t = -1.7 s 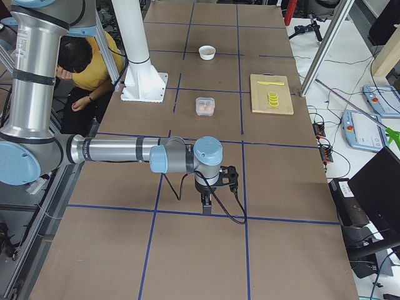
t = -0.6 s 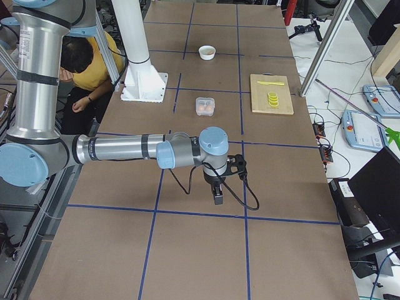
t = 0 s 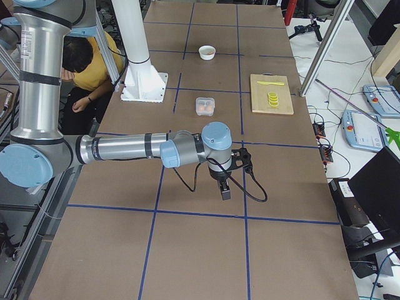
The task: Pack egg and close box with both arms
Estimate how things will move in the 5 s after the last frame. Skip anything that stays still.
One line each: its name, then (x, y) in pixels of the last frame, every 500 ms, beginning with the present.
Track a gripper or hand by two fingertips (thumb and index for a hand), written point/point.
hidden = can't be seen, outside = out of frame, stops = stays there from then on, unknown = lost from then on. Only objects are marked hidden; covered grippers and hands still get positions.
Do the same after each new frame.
hand on the left: (71, 73)/(75, 76) (72, 74)/(76, 78) (74, 76)/(79, 80) (78, 81)/(84, 84) (81, 83)/(87, 87) (82, 84)/(87, 88) (83, 85)/(87, 89) stops
robot's left gripper: outside outside (236, 4)/(230, 8) (224, 17)/(223, 19) (215, 34)/(216, 36) (211, 44)/(213, 47) (209, 48)/(211, 51) (208, 50)/(210, 53) (207, 51)/(209, 55) (206, 53)/(207, 57) (202, 55)/(203, 59)

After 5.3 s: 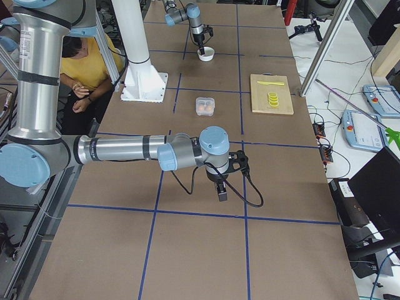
brown egg: (204, 54) (208, 51) (213, 48) (212, 55) (210, 65) (208, 75) (205, 85) (204, 92) (204, 94) stops
robot's left gripper: (202, 56)/(202, 60) (203, 55)/(203, 59) (213, 47)/(213, 51) (221, 54)/(221, 56) (221, 63)/(216, 64) (211, 77)/(205, 76) (209, 88)/(203, 87) (208, 94)/(202, 94) (208, 97)/(202, 97) stops

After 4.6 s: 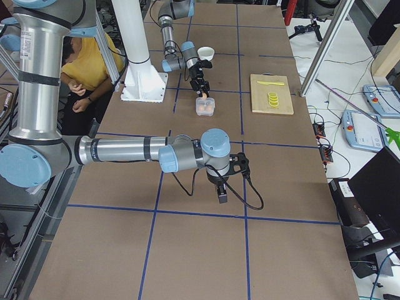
robot's left gripper: (207, 99)/(201, 99) (206, 99)/(200, 99) (206, 99)/(200, 99) (206, 99)/(200, 99) (207, 98)/(199, 98) (211, 90)/(201, 91) (220, 65)/(213, 68) (237, 29)/(231, 36) (240, 7)/(236, 15) outside outside
robot's right gripper: (217, 178)/(222, 199) (217, 179)/(221, 199) (216, 179)/(221, 199) (216, 179)/(221, 199) (217, 178)/(222, 199) (217, 179)/(222, 199) (217, 179)/(221, 200) (216, 181)/(220, 201) (215, 181)/(220, 201) (216, 178)/(221, 199) (219, 165)/(223, 184)

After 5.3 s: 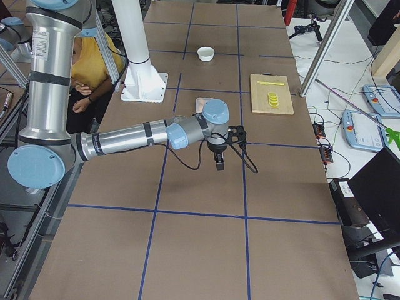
robot's right gripper: (217, 151)/(219, 168) (210, 137)/(210, 142) (206, 117)/(206, 117) (204, 99)/(204, 99) (208, 107)/(208, 107) (214, 130)/(214, 130) (213, 160)/(216, 171) (200, 197)/(203, 217) (192, 213)/(191, 235) stops

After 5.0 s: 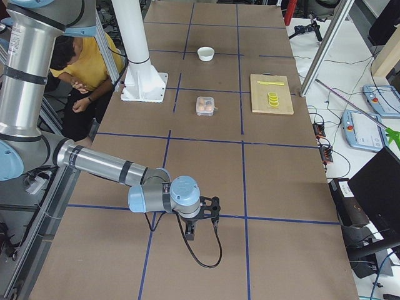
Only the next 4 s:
robot's right gripper: (193, 211)/(192, 234) (194, 211)/(193, 233) (194, 211)/(193, 233) (194, 208)/(194, 230) (193, 196)/(192, 218) (190, 199)/(190, 222) (191, 200)/(191, 223) stops

